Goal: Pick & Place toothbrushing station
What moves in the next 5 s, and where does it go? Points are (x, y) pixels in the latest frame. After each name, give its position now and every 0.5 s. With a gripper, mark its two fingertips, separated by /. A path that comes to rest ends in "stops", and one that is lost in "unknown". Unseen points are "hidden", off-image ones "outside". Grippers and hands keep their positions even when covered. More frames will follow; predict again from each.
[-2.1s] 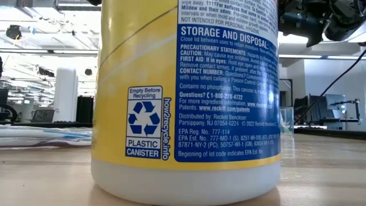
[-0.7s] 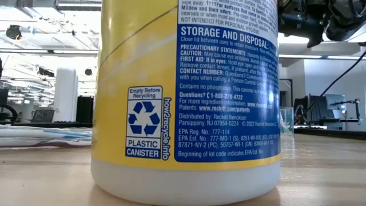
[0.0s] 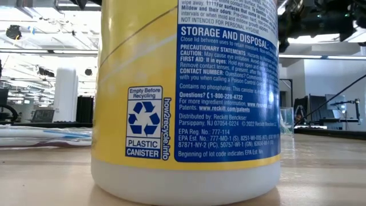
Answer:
green wrapped toothbrush: hidden (275, 49) (280, 66) (281, 75) (278, 86) (276, 95) (276, 100) (276, 102) hidden hidden hidden
robot's right gripper: (257, 29)/(257, 30) (271, 40)/(271, 41) (284, 54)/(284, 54) (283, 62)/(283, 62) (279, 72)/(279, 72) (277, 82)/(277, 82) (275, 90)/(275, 90) (273, 94)/(273, 94) (272, 94)/(274, 95) (267, 82)/(270, 85) (263, 63)/(266, 67)

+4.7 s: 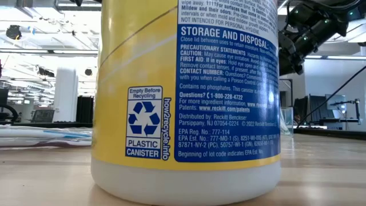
blue wrapped toothbrush: (49, 134) (49, 134) (49, 134) (49, 134) (49, 134) (49, 134) (49, 134) (49, 134) (49, 134) (49, 134) (69, 120)
robot's left gripper: (189, 18)/(192, 13) (189, 16)/(192, 12) (189, 16)/(192, 11) (189, 16)/(192, 11) (184, 22)/(187, 17) (147, 49)/(149, 43) (100, 89)/(104, 83) (99, 94)/(103, 86) (96, 111)/(101, 104) (96, 122)/(101, 115) (103, 113)/(103, 113)
robot's right gripper: (266, 75)/(268, 78) (269, 69)/(272, 72) (270, 76)/(273, 79) (268, 70)/(271, 73) (267, 54)/(269, 57) (264, 45)/(264, 49) stops

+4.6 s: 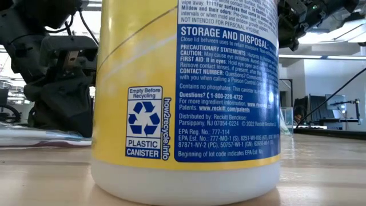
blue wrapped toothbrush: (49, 134) (74, 116) (99, 98) (119, 84) hidden hidden hidden hidden hidden hidden hidden
robot's left gripper: (97, 122)/(101, 116) (106, 112)/(106, 112) (131, 78)/(131, 78) (159, 54)/(159, 54) (176, 24)/(176, 24) (179, 8)/(179, 8) outside outside stops
robot's right gripper: (264, 46)/(264, 50) (264, 46)/(264, 50) (264, 46)/(264, 50) (263, 46)/(264, 50) (261, 40)/(261, 44) (251, 25)/(250, 31) (240, 11)/(238, 17) (240, 4)/(237, 10) outside/(233, 3) outside outside

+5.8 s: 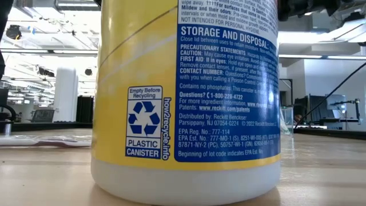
blue wrapped toothbrush: hidden hidden (279, 73) (279, 78) (279, 85) (280, 92) (280, 100) (280, 103) stops
robot's right gripper: (247, 15)/(247, 15) (263, 34)/(263, 34) (274, 46)/(274, 46) (277, 62)/(277, 62) (278, 69)/(278, 69) (275, 74)/(275, 74) (275, 86)/(275, 86) (275, 89)/(276, 90) (274, 87)/(275, 89) (274, 87)/(278, 91) (273, 79)/(277, 83)

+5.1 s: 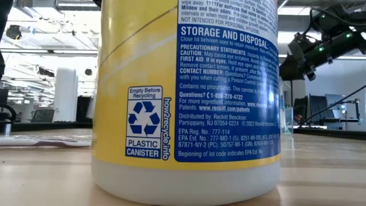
robot's left gripper: (229, 11)/(232, 6) (230, 14)/(233, 9) (209, 11)/(211, 4) (167, 32)/(169, 25) (123, 36)/(123, 28) (67, 68)/(67, 61) (40, 83)/(38, 72) (36, 101)/(33, 91) (32, 106)/(29, 99) (41, 108)/(39, 102) (47, 109)/(45, 104)
robot's right gripper: (273, 76)/(277, 80) (271, 66)/(275, 70) (267, 59)/(269, 64) (263, 38)/(262, 44) stops

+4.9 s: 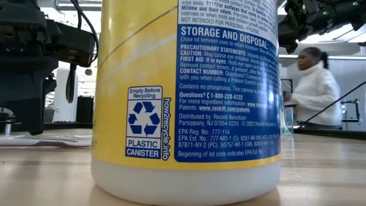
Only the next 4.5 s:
purple wrapped toothbrush: (39, 142) (31, 142) (35, 138) (40, 134) hidden hidden hidden hidden hidden hidden
robot's left gripper: (51, 109)/(50, 104) (26, 124)/(23, 121) (27, 121)/(26, 120) (60, 109)/(60, 109) (124, 54)/(124, 54) (177, 17)/(177, 16) outside (217, 5)/(217, 4) stops
robot's right gripper: (263, 38)/(262, 43) (263, 38)/(262, 43) (263, 38)/(262, 43) (263, 38)/(262, 43) (262, 38)/(260, 44) (253, 29)/(251, 35) (252, 10)/(249, 16) (241, 7)/(238, 14) outside/(227, 6) outside

